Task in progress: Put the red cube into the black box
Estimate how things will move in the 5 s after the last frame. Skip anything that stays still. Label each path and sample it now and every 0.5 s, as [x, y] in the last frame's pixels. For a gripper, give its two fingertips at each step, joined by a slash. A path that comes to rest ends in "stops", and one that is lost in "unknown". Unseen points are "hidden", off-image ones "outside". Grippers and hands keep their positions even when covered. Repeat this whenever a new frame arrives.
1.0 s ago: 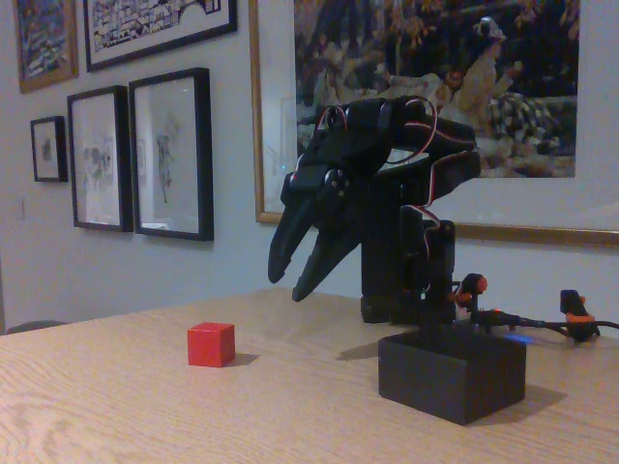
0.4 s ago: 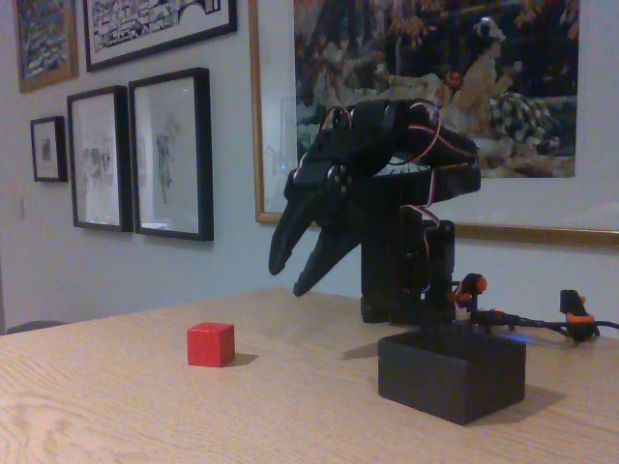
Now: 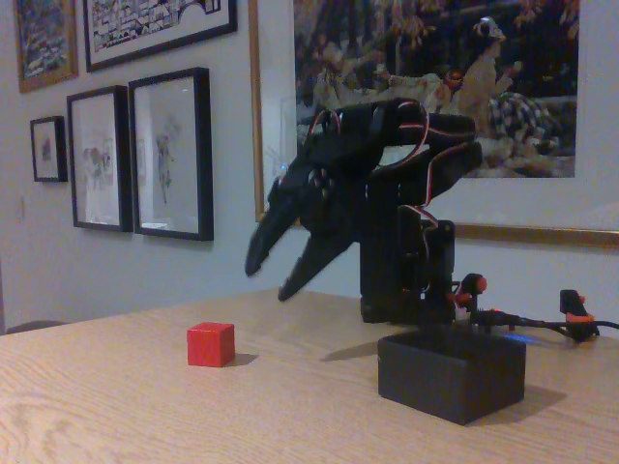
red cube: [211, 345] [211, 345] [211, 345] [211, 345] [211, 345] [211, 345] [211, 345] [211, 345] [221, 323] [277, 244] [412, 236]
black robot gripper: [249, 276]/[281, 300] [239, 280]/[277, 305] [239, 252]/[257, 269] [235, 286]/[245, 294] [213, 302]/[238, 306] [199, 318]/[234, 318] [198, 337]/[236, 332] [196, 348]/[234, 340] [214, 329]/[236, 318] [281, 247]/[283, 241] [428, 240]/[401, 237]

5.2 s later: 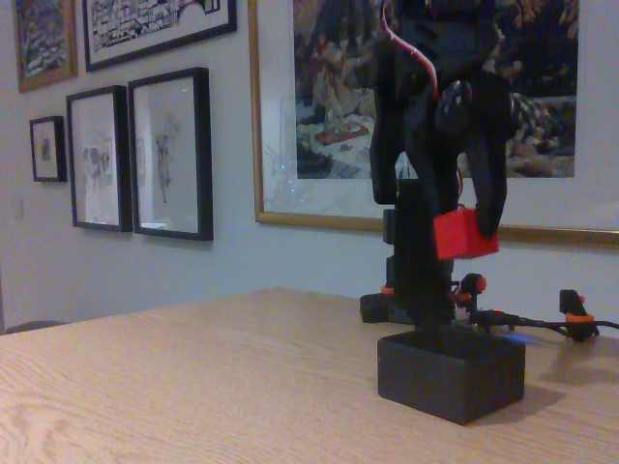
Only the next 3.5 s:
red cube: [465, 233] [434, 273] [443, 294] [449, 322] [449, 350] [448, 375] stops
black robot gripper: [486, 238]/[448, 235] [452, 277]/[424, 271] [461, 299]/[432, 293] [464, 311]/[435, 304] [423, 282]/[407, 274] [353, 230]/[359, 222] [304, 252]/[320, 263] [275, 265]/[297, 288]

